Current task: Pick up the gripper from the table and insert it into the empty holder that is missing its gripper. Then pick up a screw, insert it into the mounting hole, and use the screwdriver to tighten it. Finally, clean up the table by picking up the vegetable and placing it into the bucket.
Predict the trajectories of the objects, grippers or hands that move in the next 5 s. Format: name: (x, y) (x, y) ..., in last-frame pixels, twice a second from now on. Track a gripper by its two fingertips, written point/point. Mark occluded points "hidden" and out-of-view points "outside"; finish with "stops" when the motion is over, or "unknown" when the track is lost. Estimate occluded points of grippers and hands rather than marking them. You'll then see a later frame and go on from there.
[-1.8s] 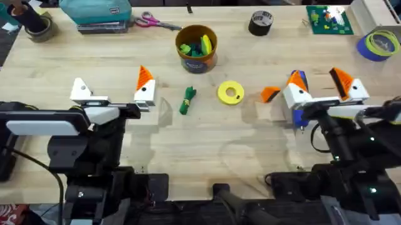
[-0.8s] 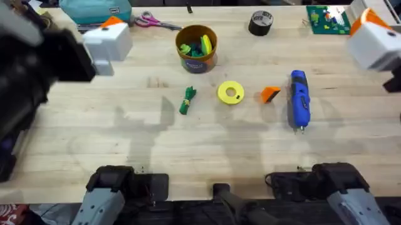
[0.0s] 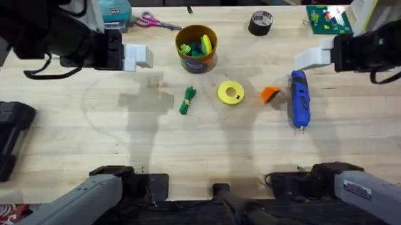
left gripper: (80, 64)/(139, 63) (97, 70)/(151, 77) (134, 80)/(177, 92) (162, 90)/(197, 103) (174, 96)/(196, 107) (182, 96)/(190, 103) (178, 91)/(185, 99) (166, 71)/(178, 78) (151, 57)/(181, 66) (135, 52)/(194, 69) (135, 41)/(197, 59)

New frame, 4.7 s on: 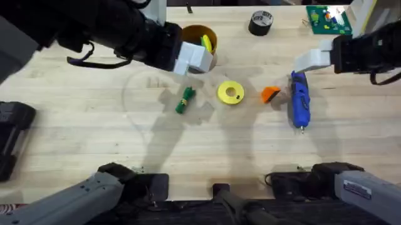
left gripper: (135, 52)/(194, 69) (135, 34)/(199, 52) (119, 13)/(186, 32) (86, 2)/(159, 10) (58, 6)/(148, 1) (73, 22)/(160, 26) (99, 40)/(176, 58) (124, 58)/(192, 90) (145, 74)/(200, 112) (162, 87)/(205, 127) (166, 90)/(206, 134)

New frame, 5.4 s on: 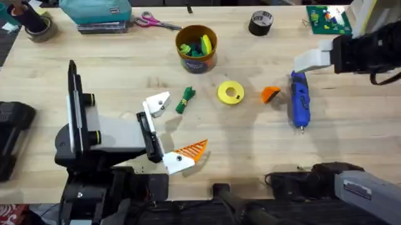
orange gripper finger piece: (270, 94) (270, 94) (270, 94) (270, 94) (270, 94) (270, 94) (270, 94) (270, 94) (271, 95) (275, 97) (261, 82)
right gripper: (305, 69)/(355, 70) (305, 69)/(355, 70) (302, 72)/(351, 73) (289, 83)/(332, 82) (279, 77)/(319, 75) (268, 90)/(303, 86) (260, 95)/(294, 92) (258, 96)/(288, 94) (265, 96)/(278, 94) (272, 97)/(281, 96) (259, 81)/(268, 82)

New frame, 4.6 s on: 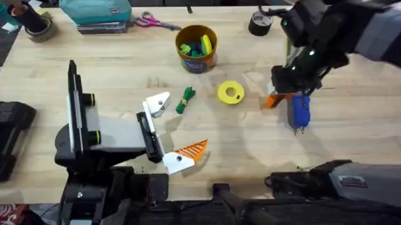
orange gripper finger piece: (276, 98) (258, 78) (240, 57) (222, 37) (222, 42) (216, 57) (208, 79) (202, 97) (200, 98) (199, 104) (196, 108)
right gripper: (273, 97)/(283, 96) (256, 77)/(264, 78) (238, 57)/(246, 60) (221, 36)/(228, 41) (224, 41)/(229, 49) (219, 54)/(223, 64) (212, 77)/(215, 85) (205, 94)/(208, 103) (202, 95)/(206, 104) (202, 101)/(206, 109) (200, 104)/(204, 112)

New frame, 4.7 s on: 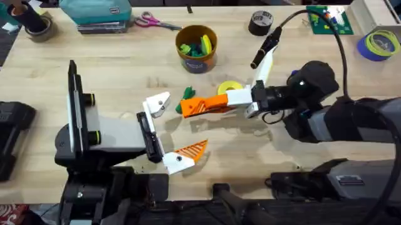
orange gripper finger piece: (199, 106) (194, 108) (189, 111) (185, 112) (183, 110) (182, 109) (181, 108) (181, 108) (180, 107) (178, 106) (174, 104)
right gripper: (202, 103)/(206, 111) (198, 105)/(202, 113) (193, 107)/(198, 115) (189, 108)/(194, 116) (187, 106)/(192, 114) (187, 105)/(191, 113) (186, 104)/(190, 112) (185, 103)/(189, 111) (184, 103)/(189, 111) (182, 102)/(186, 110) (177, 100)/(182, 109)

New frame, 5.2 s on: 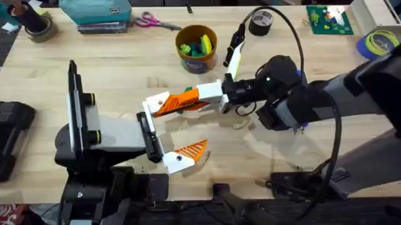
left gripper: (169, 92)/(207, 139) (169, 92)/(207, 138) (169, 91)/(207, 137) (169, 91)/(207, 137) (192, 103)/(207, 139) stops
right gripper: (175, 99)/(180, 109) (174, 99)/(178, 108) (172, 98)/(177, 108) (171, 98)/(177, 108) (172, 92)/(176, 109) (185, 83)/(189, 102) (206, 73)/(207, 94) (244, 67)/(242, 87) (244, 84)/(258, 98) (293, 67)/(326, 72) (285, 81)/(323, 84)

